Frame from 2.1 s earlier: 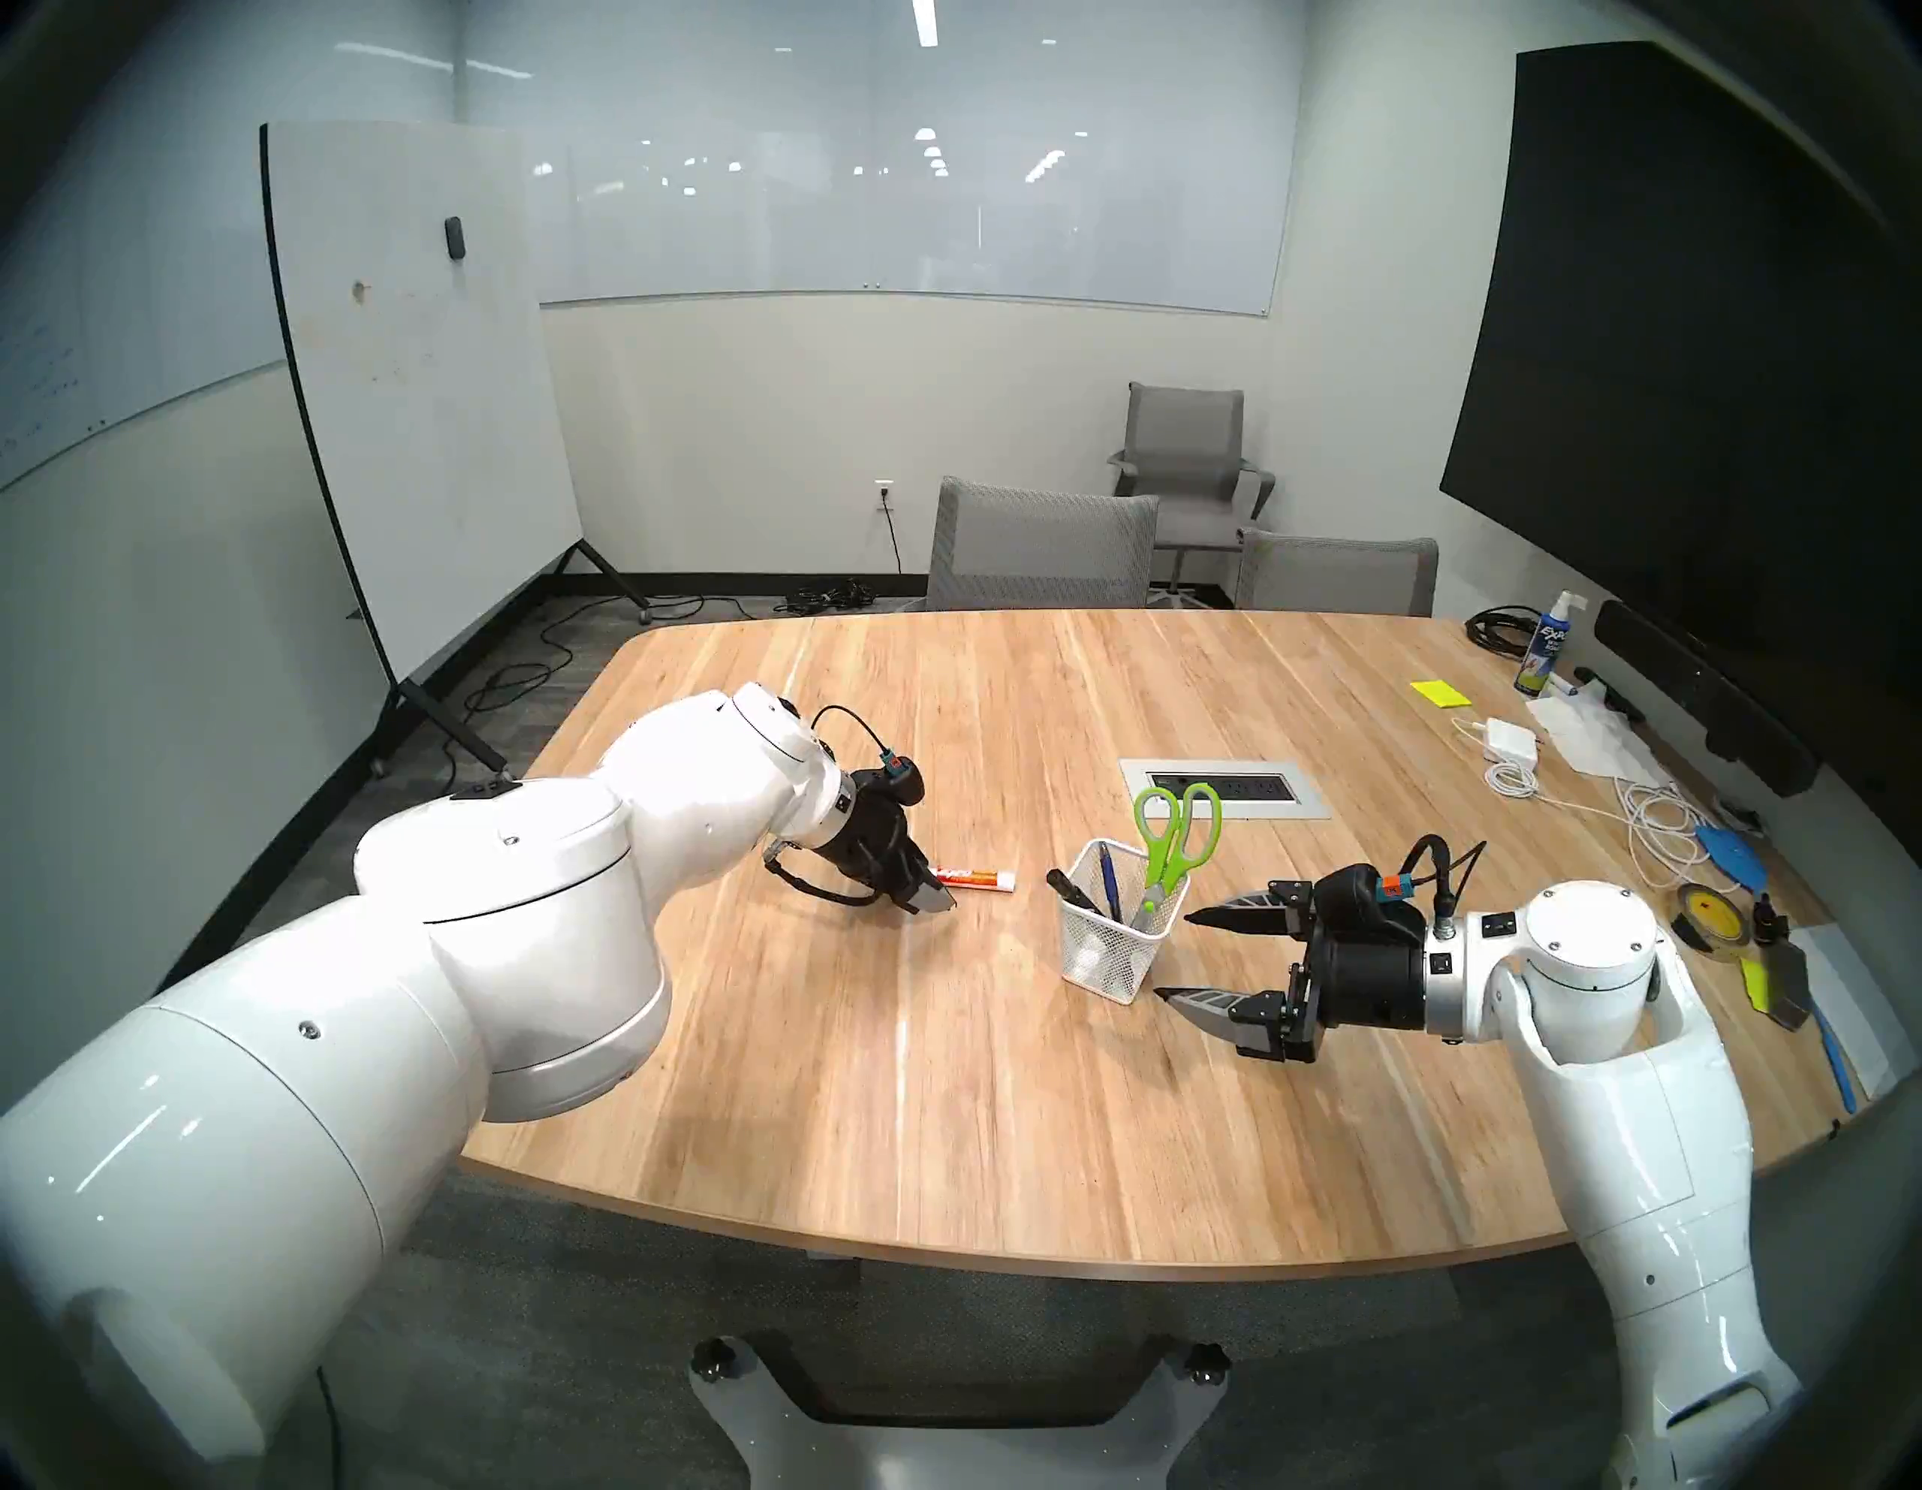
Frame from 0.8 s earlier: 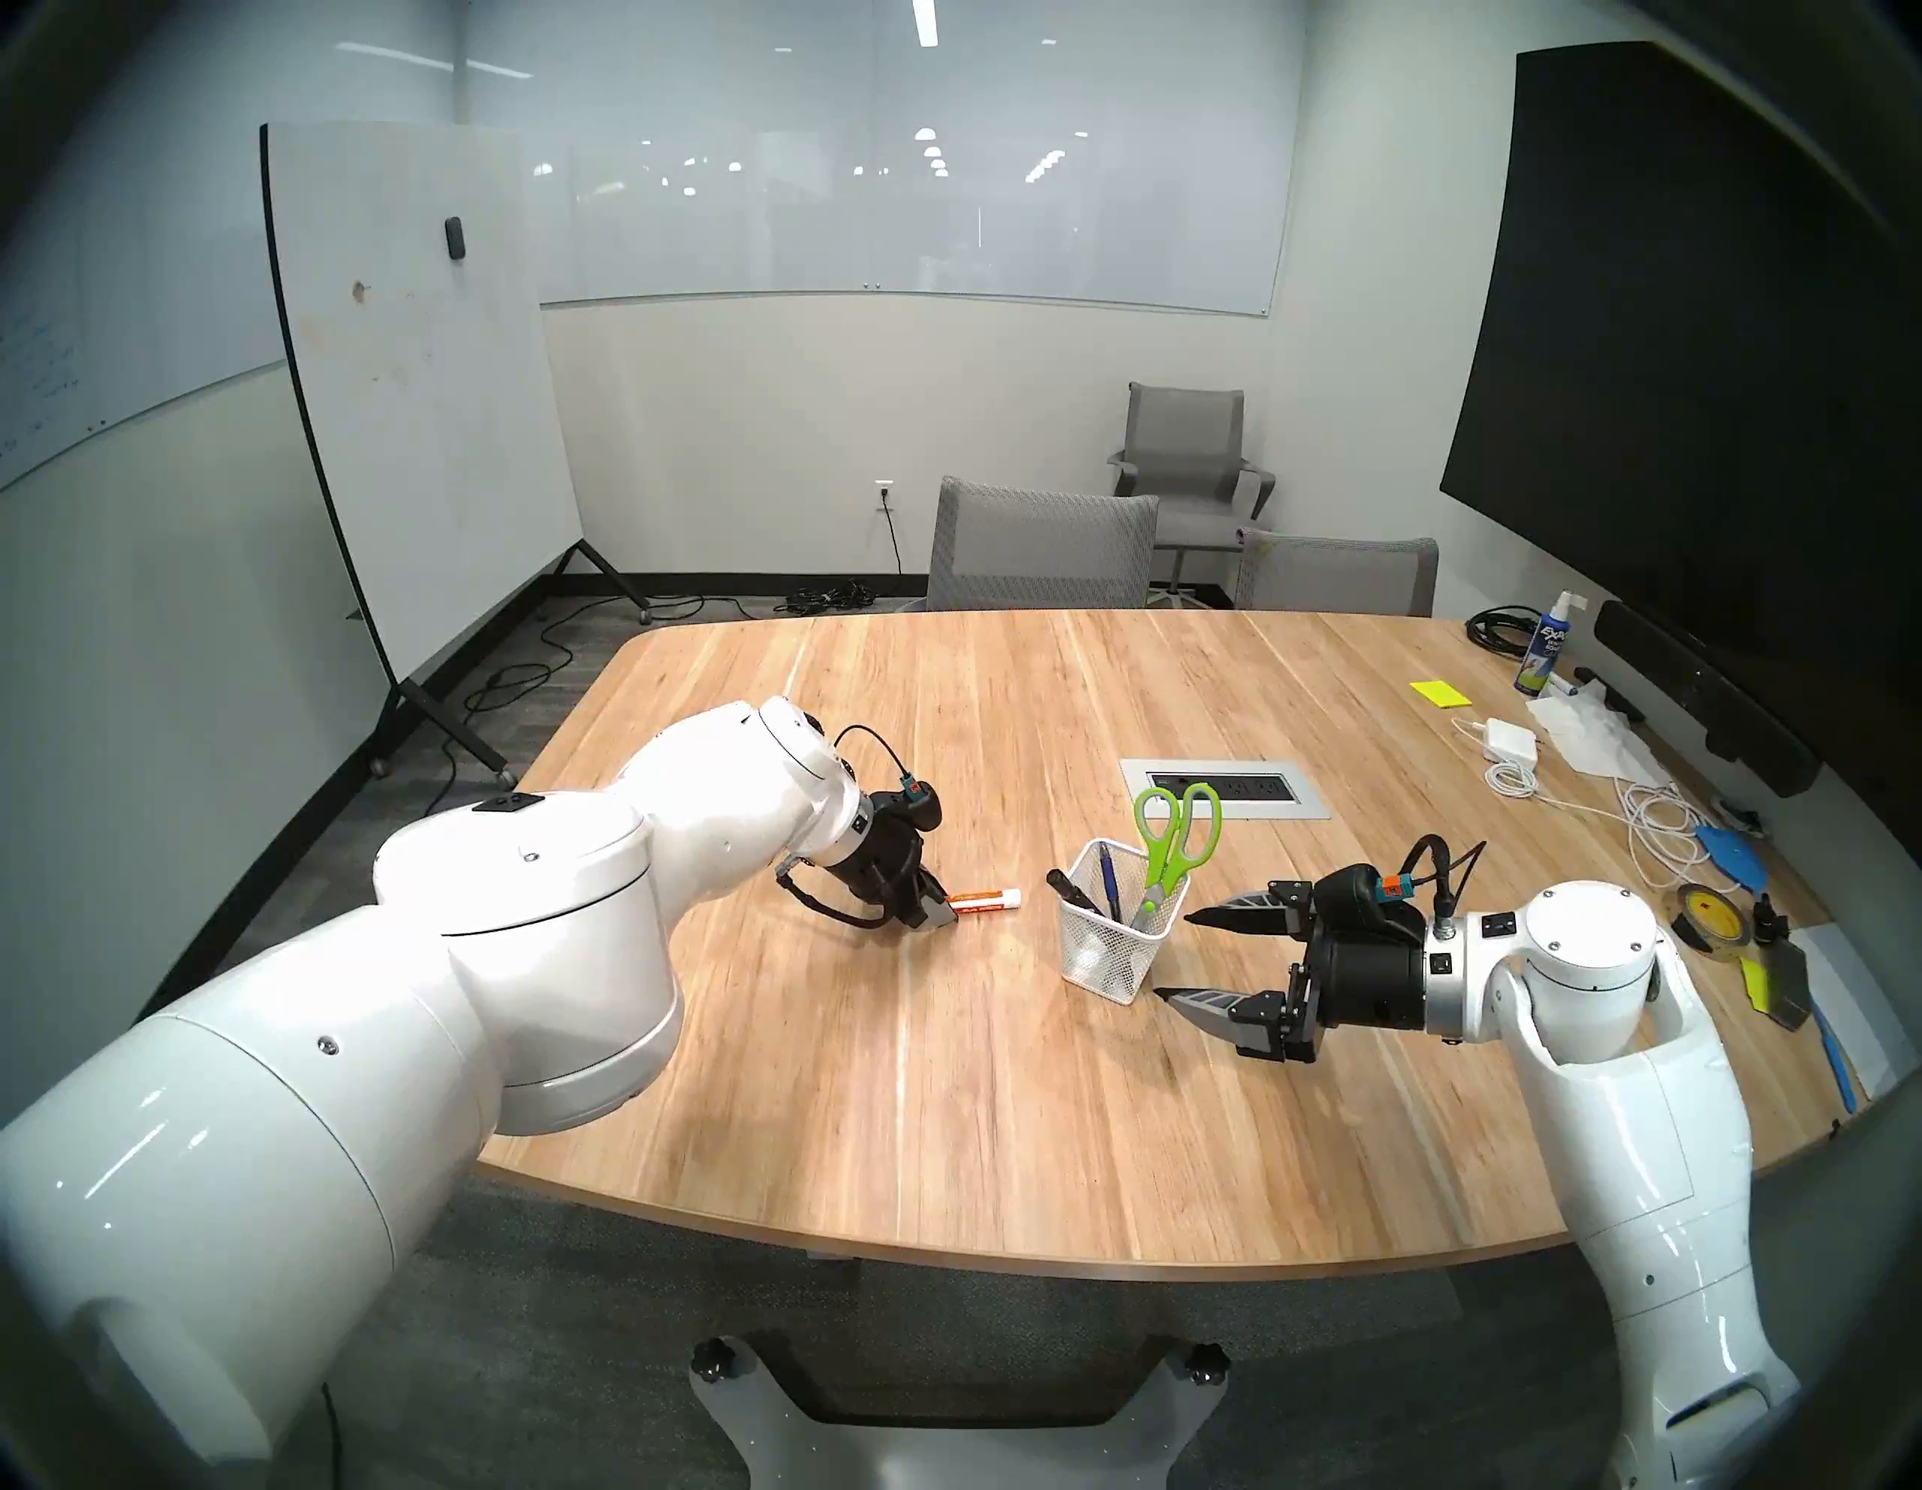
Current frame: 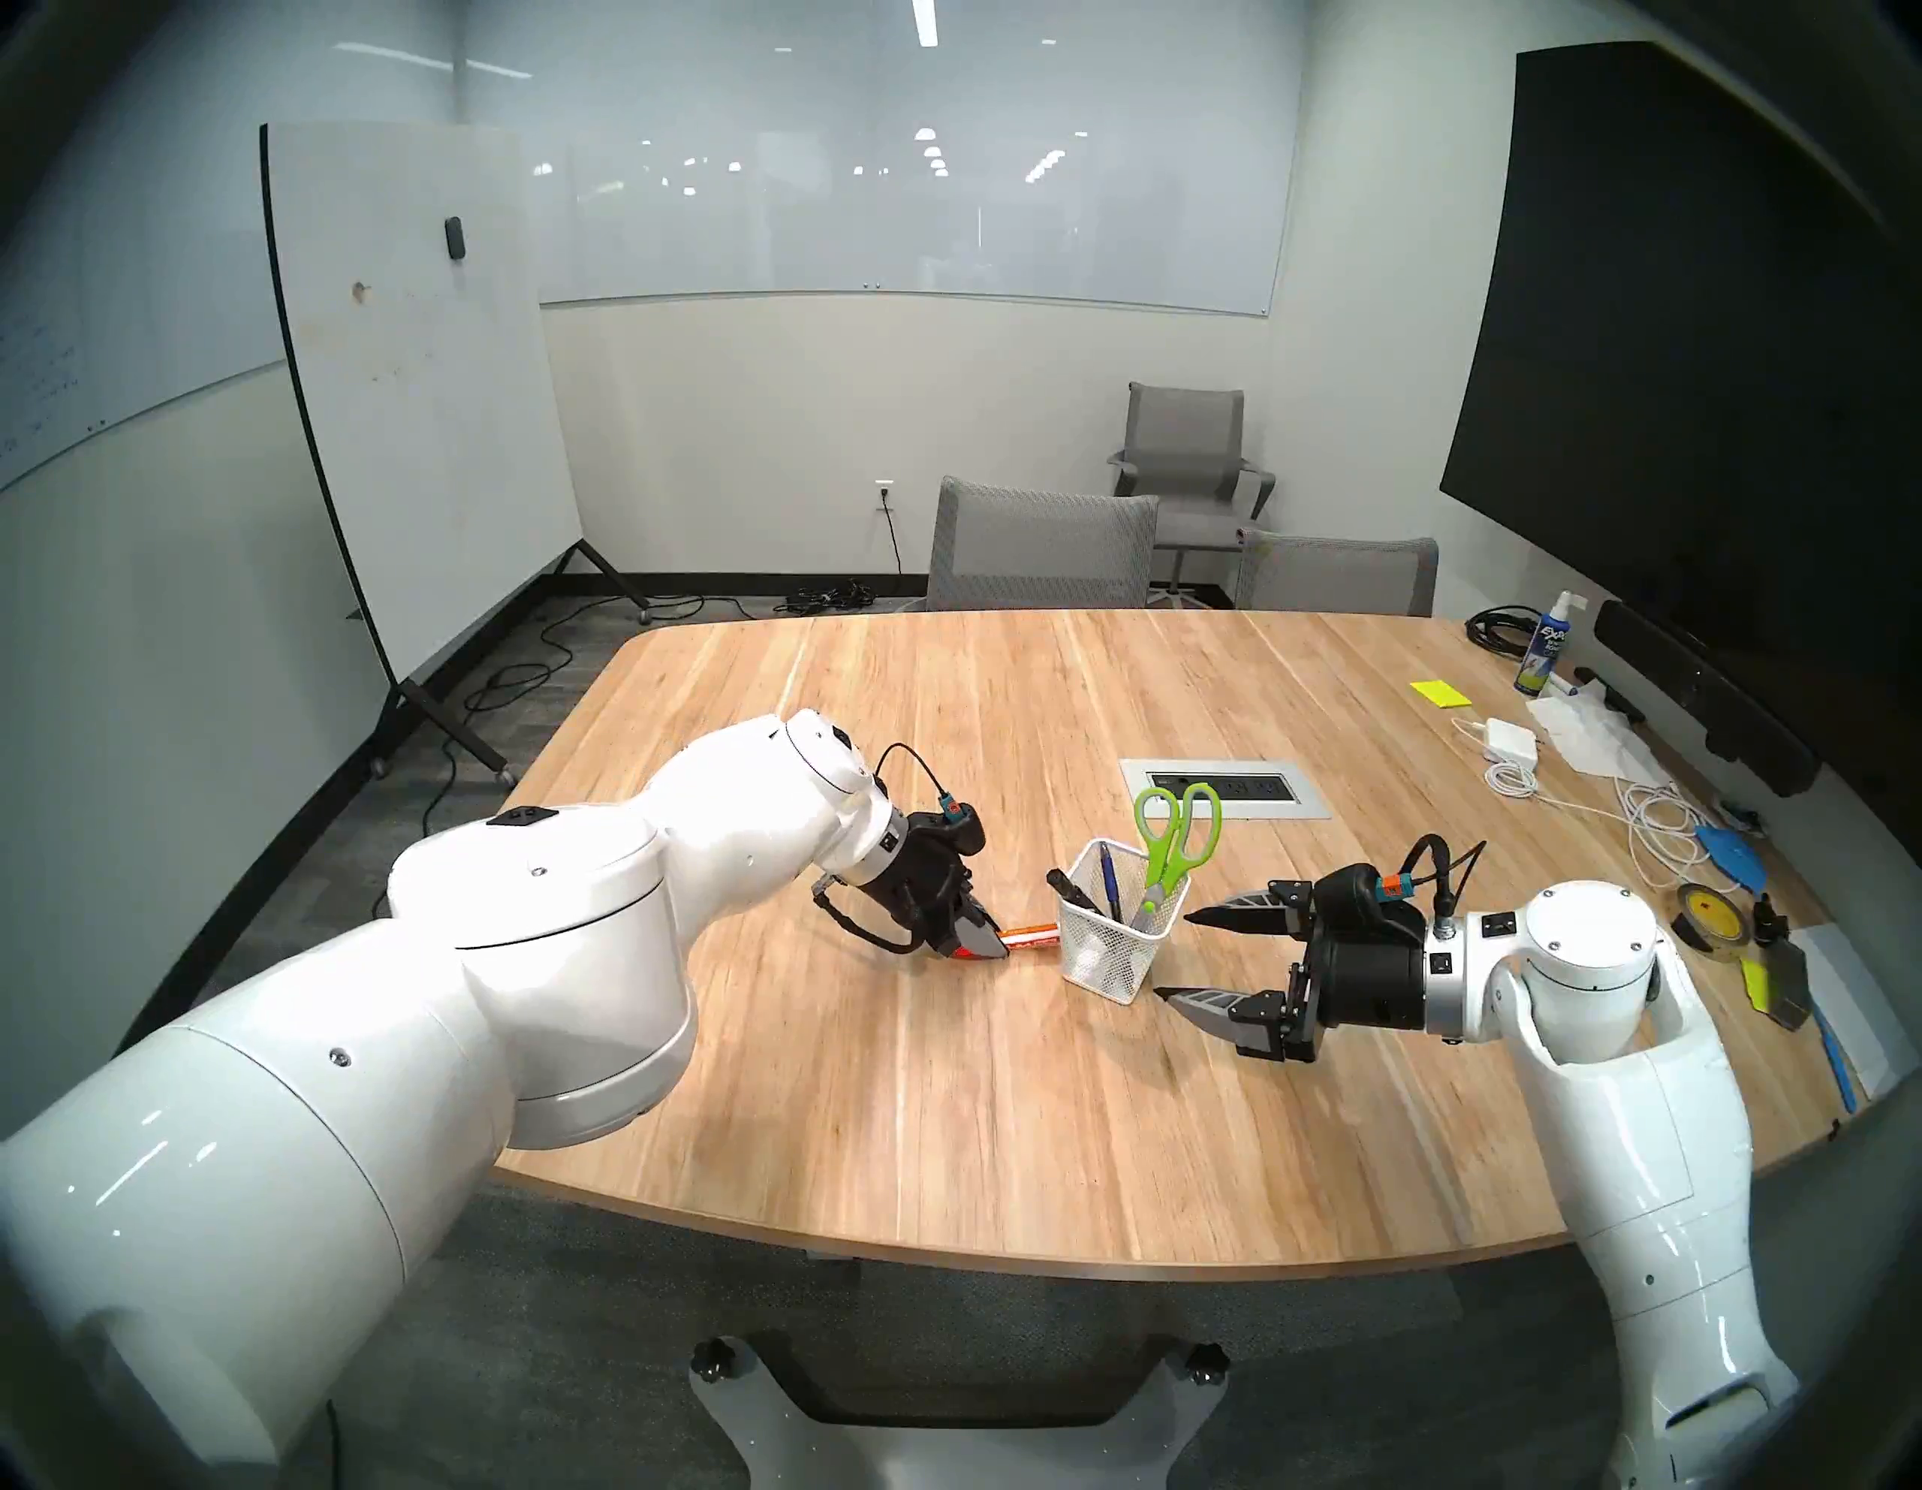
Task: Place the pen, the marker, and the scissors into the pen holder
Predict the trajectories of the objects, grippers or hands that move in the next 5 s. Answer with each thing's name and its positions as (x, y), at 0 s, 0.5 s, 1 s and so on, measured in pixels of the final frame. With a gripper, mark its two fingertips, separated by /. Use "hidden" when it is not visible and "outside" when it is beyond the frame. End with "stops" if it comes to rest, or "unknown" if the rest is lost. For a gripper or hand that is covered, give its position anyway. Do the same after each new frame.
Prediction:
orange and white marker: (1012, 940) (1003, 943) (1000, 940) (995, 948) (1006, 956) (1062, 951) (1101, 960) (1125, 971) (1117, 975) (1107, 984) (1120, 992)
robot's left gripper: (1002, 938)/(1007, 948) (990, 942)/(993, 951) (986, 938)/(987, 947) (988, 944)/(988, 955) (983, 960)/(982, 971) (1054, 951)/(1053, 964) (1094, 956)/(1095, 971) (1109, 976)/(1113, 993) (1096, 981)/(1102, 999) stops

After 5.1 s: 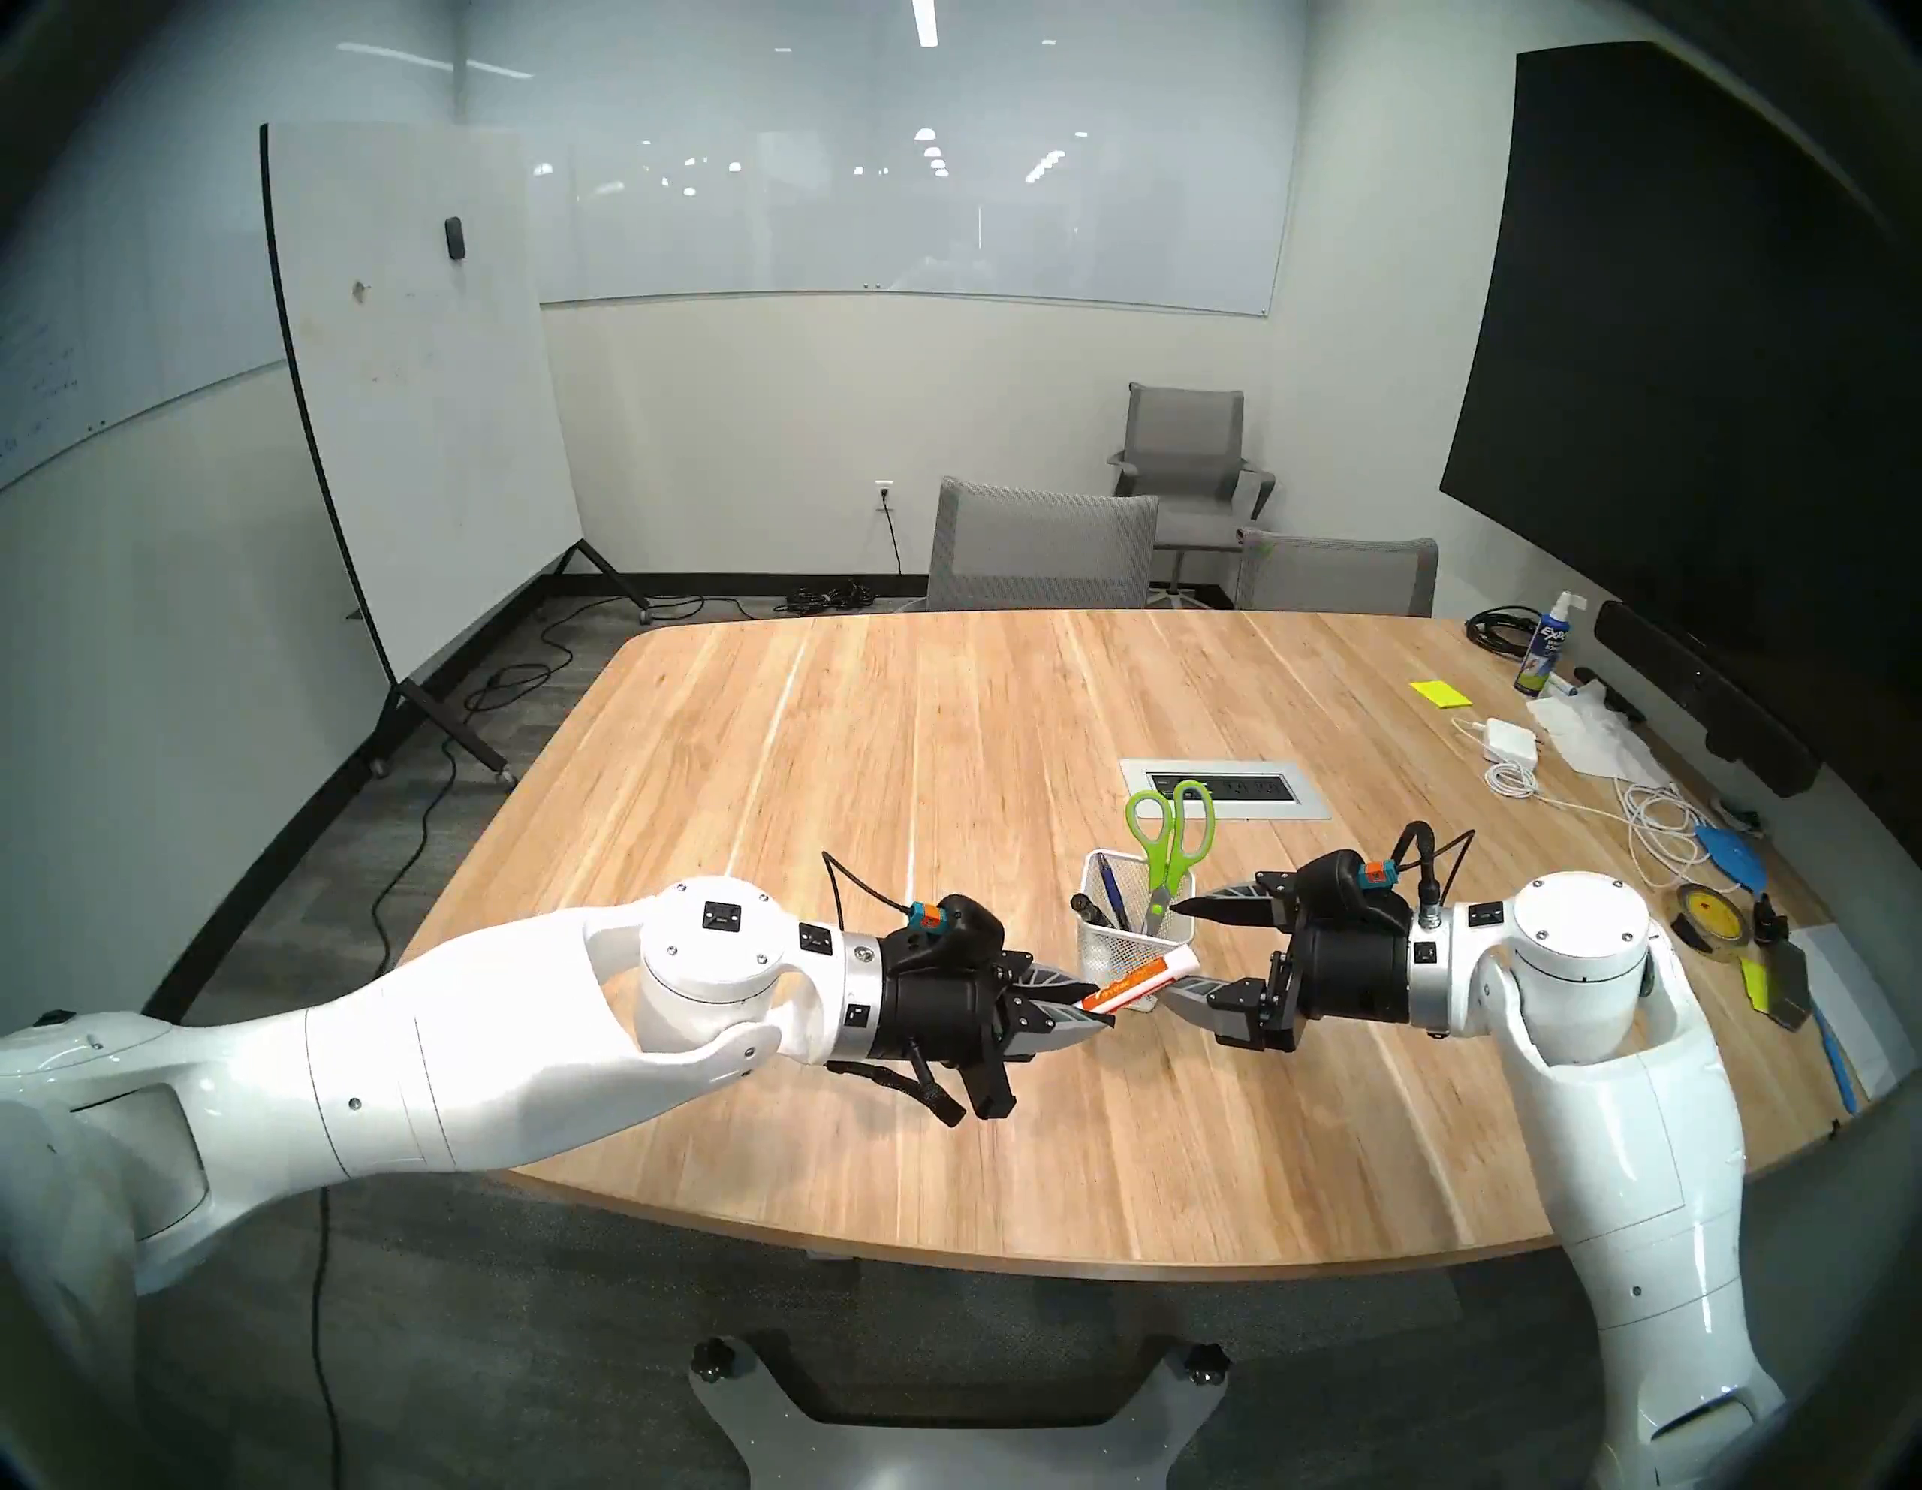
orange and white marker: (1123, 994) (1129, 995) (1129, 999) (1117, 1004) (1087, 1008) (1072, 1006) (1096, 1000) (1108, 994) (1144, 991) (1168, 994) (1177, 1009)
robot's left gripper: (1102, 998)/(1109, 1014) (1118, 1006)/(1125, 1022) (1129, 1011)/(1135, 1027) (1130, 1007)/(1137, 1023) (1084, 1023)/(1092, 1040) (1075, 1016)/(1082, 1031) (1101, 1010)/(1108, 1025) (1111, 1004)/(1118, 1020) (1156, 999)/(1164, 1015) (1174, 999)/(1181, 1015) (1192, 1017)/(1199, 1034)
robot's right gripper: (1178, 911)/(1145, 979) (1175, 908)/(1141, 974) (1170, 907)/(1136, 973) (1172, 907)/(1140, 973) (1175, 915)/(1149, 985) (1187, 915)/(1173, 992) (1177, 926)/(1170, 1008) (1171, 951)/(1172, 1041) (1176, 955)/(1181, 1046) stops

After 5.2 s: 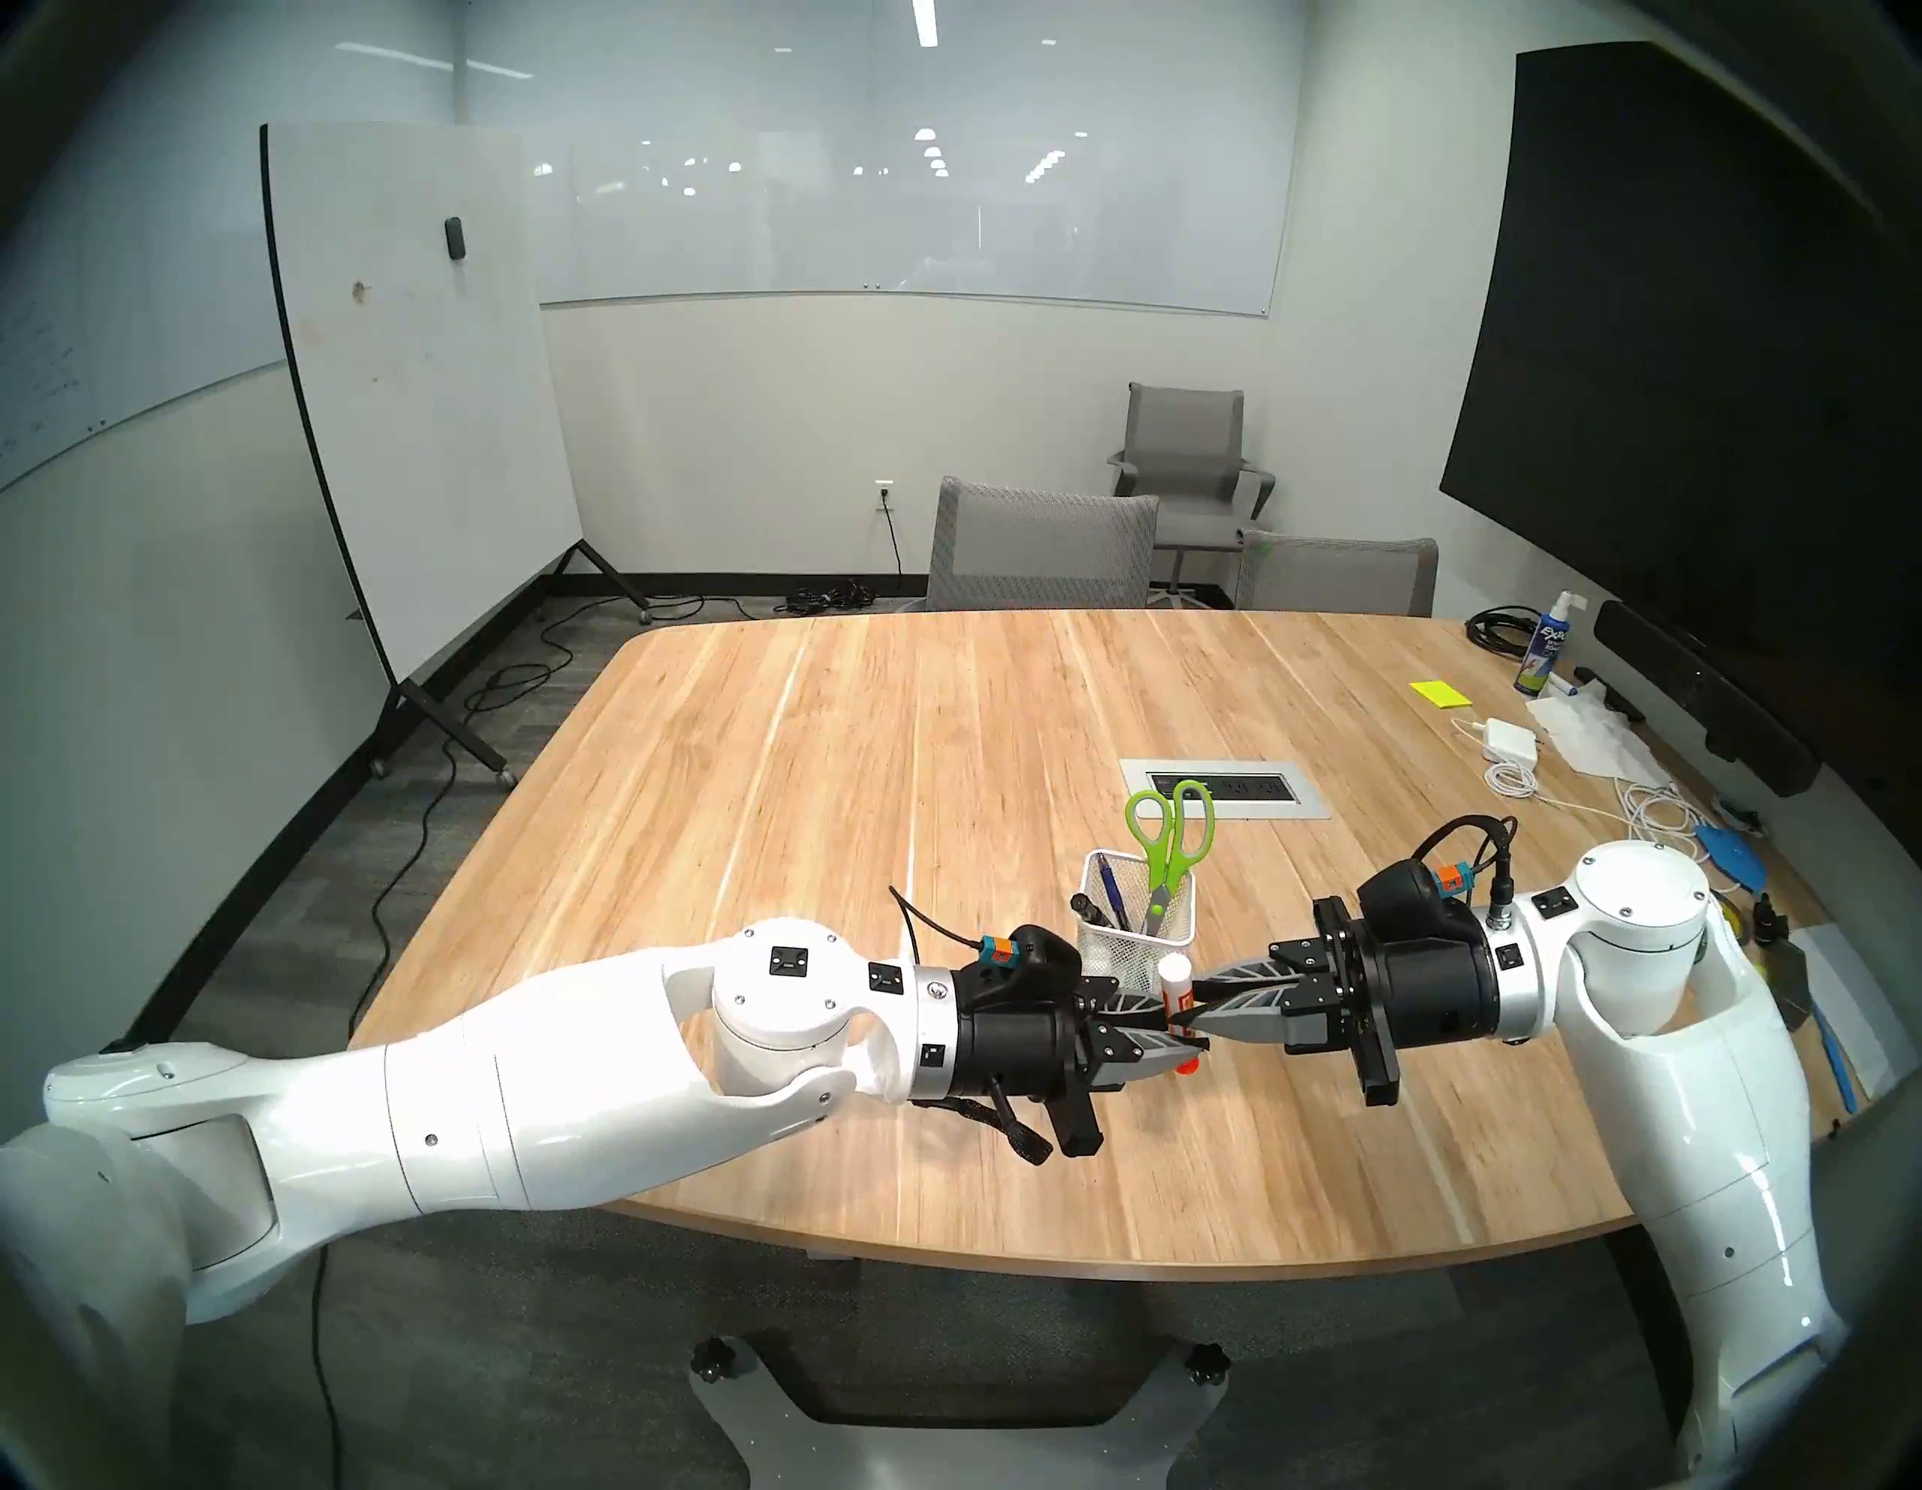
orange and white marker: (1180, 1015) (1178, 1015) (1177, 1011) (1177, 999) (1171, 976) (1156, 939) (1155, 879) (1153, 849) (1147, 841) (1141, 855) (1143, 868)
robot's left gripper: (1196, 1020)/(1203, 1037) (1201, 1022)/(1208, 1039) (1192, 984)/(1236, 1083) (1178, 1003)/(1223, 1101) (1156, 1019)/(1204, 1119) (1101, 1032)/(1155, 1132) (1047, 1018)/(1108, 1112) stops
robot's right gripper: (1182, 988)/(1185, 1026) (1183, 1003)/(1184, 1012) (1180, 997)/(1180, 1002) (1181, 980)/(1181, 985) (1182, 957)/(1181, 962) (1159, 918)/(1157, 922) (1154, 854)/(1151, 857) (1158, 811)/(1155, 813) (1147, 820)/(1145, 822) (1140, 840)/(1138, 843) (1144, 850)/(1142, 852)

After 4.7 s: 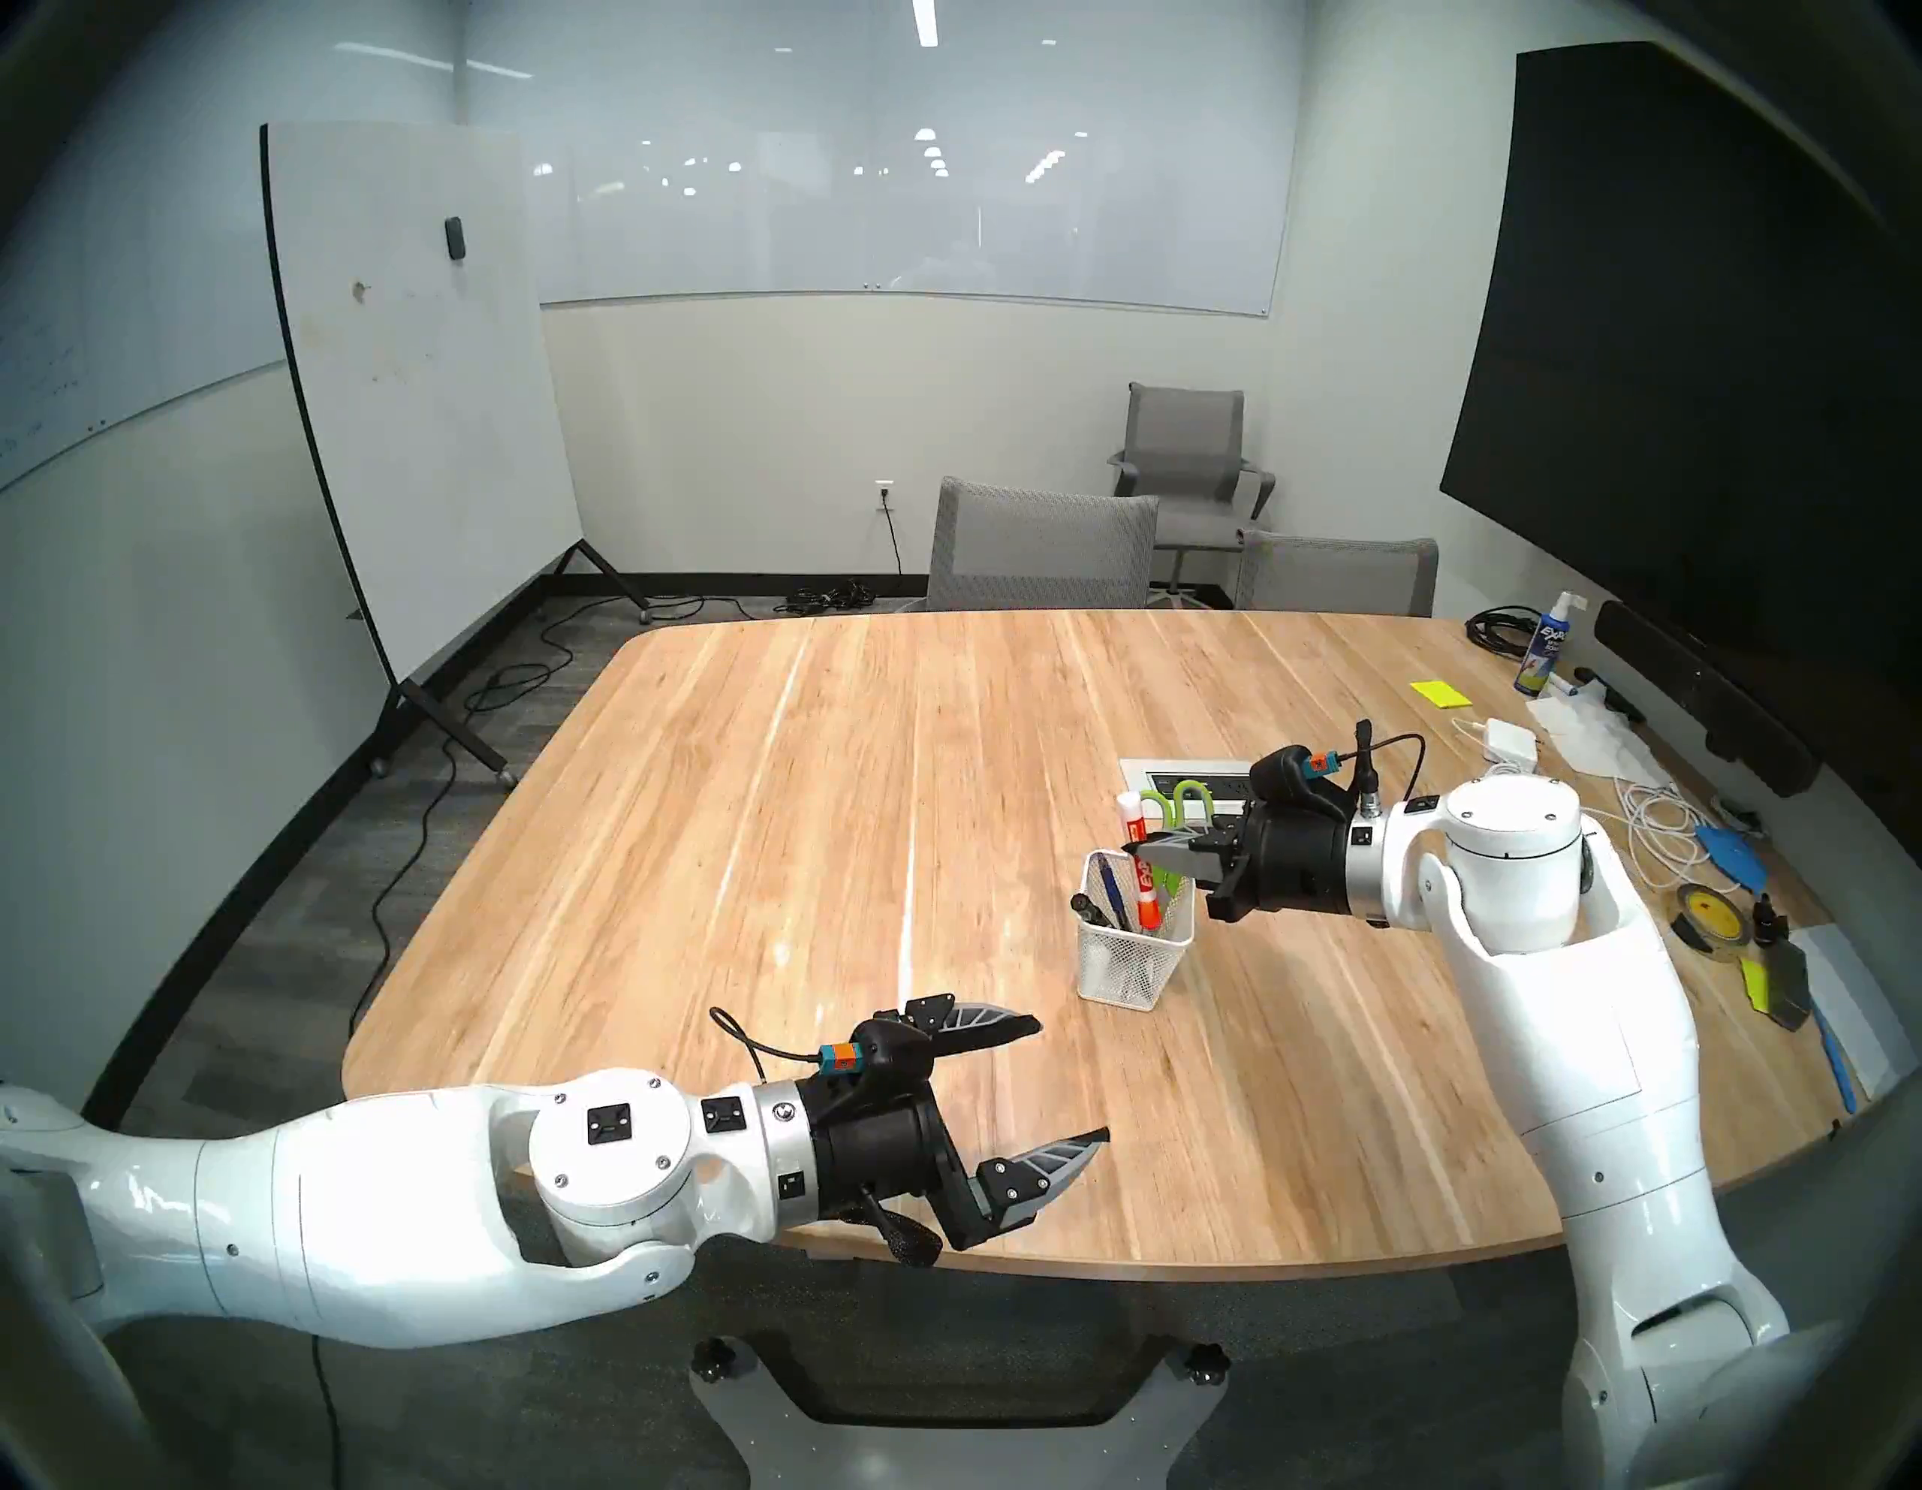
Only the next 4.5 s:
orange and white marker: (1141, 862) (1144, 871) (1138, 896) (1132, 918) (1130, 928) stops
robot's right gripper: (1142, 845)/(1140, 847) (1143, 855)/(1141, 858) (1137, 878)/(1135, 880) (1133, 897)/(1131, 900) (1140, 889)/(1130, 901) (1144, 885)/(1126, 907) (1150, 876)/(1133, 897) (1202, 852)/(1184, 883) (1267, 844)/(1255, 909) (1296, 865)/(1291, 941)

